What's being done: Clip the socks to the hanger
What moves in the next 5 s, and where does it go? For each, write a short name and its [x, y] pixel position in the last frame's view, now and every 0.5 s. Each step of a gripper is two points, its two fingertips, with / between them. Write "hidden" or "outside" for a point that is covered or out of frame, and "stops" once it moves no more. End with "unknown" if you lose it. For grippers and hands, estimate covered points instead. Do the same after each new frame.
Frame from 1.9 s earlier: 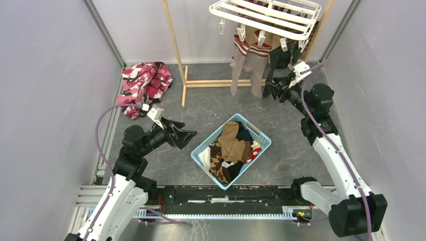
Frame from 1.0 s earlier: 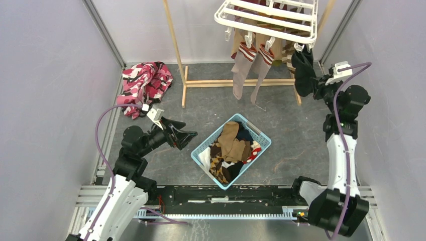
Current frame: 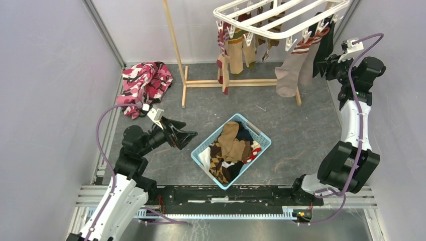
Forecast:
white clip hanger: [280, 15] [280, 14] [280, 14] [277, 15] [272, 15] [267, 15] [266, 15] [266, 15] [269, 16] [272, 16] [273, 16]
black sock: [325, 51] [322, 52] [320, 56] [310, 63] [301, 67] [293, 68] [287, 69] [290, 70] [296, 69] [303, 66] [306, 65]
robot's left gripper: [186, 124]/[196, 132] [189, 124]/[198, 133] [194, 129]/[199, 135] [202, 136]/[208, 142] [222, 147]/[231, 152] [225, 143]/[233, 147] [228, 143]/[228, 143] [226, 146]/[226, 146] [229, 141]/[229, 141] stops
robot's right gripper: [318, 63]/[324, 61] [317, 86]/[336, 78] [279, 126]/[287, 107] [268, 121]/[278, 103] [261, 141]/[266, 122] [261, 142]/[266, 123] [261, 143]/[265, 123] [259, 149]/[261, 129] [250, 159]/[246, 139] [248, 153]/[247, 138] [247, 143]/[247, 143]

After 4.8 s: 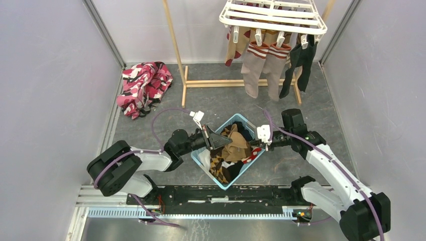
plain brown sock: [235, 141] [232, 142] [233, 142] [232, 144] [229, 148] [231, 147] [234, 145] [235, 144] [233, 142] stops
black sock: [306, 65] [306, 66] [303, 67] stops
robot's left gripper: [232, 140]/[232, 140] [222, 139]/[226, 139] [221, 141]/[224, 144] [231, 160]/[236, 170] [218, 151]/[226, 166] [224, 157]/[227, 175] [230, 151]/[232, 167] [236, 145]/[237, 148] [232, 144]/[232, 144] [236, 150]/[236, 150] [236, 147]/[236, 147]
robot's right gripper: [247, 145]/[247, 145] [250, 141]/[250, 141] [249, 151]/[247, 144] [252, 149]/[251, 137] [240, 155]/[239, 149] [239, 154]/[239, 154] [243, 146]/[243, 146] [243, 147]/[243, 147] [252, 156]/[247, 136] [243, 155]/[237, 134] [239, 138]/[239, 138]

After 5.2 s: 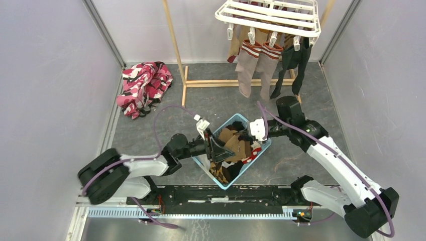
plain brown sock: [231, 140] [228, 142] [230, 141] [227, 139] [224, 133] [227, 128] [228, 130] [229, 132] [230, 134] [235, 117] [238, 105]
robot's left gripper: [231, 146]/[235, 152] [226, 127]/[234, 146] [235, 129]/[241, 139] [233, 133]/[233, 133] [223, 121]/[223, 121] [225, 116]/[225, 116] [226, 115]/[226, 115] [227, 117]/[227, 117] [228, 117]/[228, 117] [208, 91]/[217, 103] [214, 41]/[220, 56]
robot's right gripper: [239, 133]/[239, 133] [241, 129]/[241, 129] [241, 129]/[241, 129] [244, 131]/[242, 121] [238, 112]/[239, 87] [236, 126]/[235, 103] [233, 121]/[232, 109] [235, 116]/[235, 110] [236, 113]/[236, 113] [243, 95]/[243, 95] [245, 82]/[245, 82]

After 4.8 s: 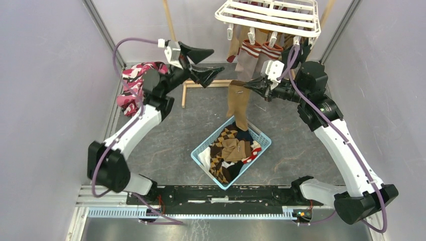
plain brown sock: [238, 105] [239, 105] [239, 101] [240, 104] [240, 102] [240, 104] [239, 99] [234, 83] [232, 76] [231, 72] [230, 68]
robot's left gripper: [213, 51]/[223, 66] [219, 32]/[219, 45] [230, 28]/[227, 41] [238, 27]/[235, 38] [237, 24]/[235, 34] [236, 26]/[235, 30] [236, 26]/[235, 28] stops
robot's right gripper: [244, 84]/[244, 84] [245, 82]/[245, 82] [244, 82]/[244, 82] [244, 83]/[244, 83] [244, 83]/[244, 83] [244, 83]/[244, 83] [243, 78]/[243, 78] [238, 60]/[238, 60] [235, 52]/[235, 52] [234, 44]/[234, 44] [234, 44]/[234, 44]

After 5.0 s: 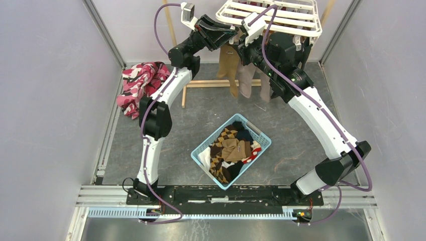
white clip hanger: [270, 16] [270, 16] [270, 16] [271, 16] [272, 15] [276, 15] [280, 15] [280, 14] [281, 14] [279, 14] [277, 15]
plain brown sock: [230, 68] [232, 67] [233, 67] [232, 69] [234, 71] [255, 73] [283, 73] [290, 72] [292, 72] [287, 78] [278, 85]
black sock: [302, 66] [303, 66] [303, 66] [303, 65] [305, 65] hidden hidden hidden [316, 56] [310, 60] [302, 66]
robot's left gripper: [238, 28]/[237, 31] [238, 29]/[237, 31] [238, 29]/[237, 31] [239, 27]/[236, 33] [239, 35]/[235, 43] [227, 53]/[224, 63] [215, 72]/[218, 84] [209, 82]/[215, 93] [210, 79]/[217, 89] [220, 52]/[226, 67] [231, 36]/[235, 52]
robot's right gripper: [234, 43]/[234, 43] [237, 42]/[237, 42] [236, 42]/[236, 42] [235, 42]/[235, 42] [238, 44]/[238, 44] [263, 49]/[263, 49] [297, 51]/[297, 51] [321, 38]/[321, 38] [309, 44]/[309, 44] [299, 54]/[299, 54] [290, 62]/[290, 62]

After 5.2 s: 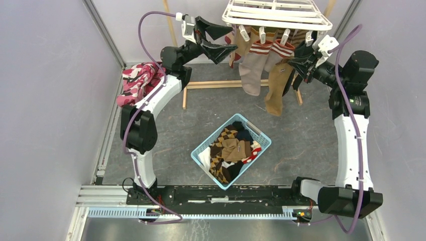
plain brown sock: [278, 87] [279, 84] [279, 82] [280, 81] [281, 80] [280, 80] [280, 80] [279, 81] [279, 81] [273, 85] [267, 90]
robot's left gripper: [233, 29]/[237, 45] [236, 25]/[239, 42] [238, 24]/[241, 40] [248, 26]/[249, 42] [253, 26]/[254, 41] [255, 32]/[258, 46] [256, 29]/[259, 43] [255, 28]/[258, 40] [254, 28]/[257, 36] [255, 29]/[256, 32] [254, 28]/[255, 31]

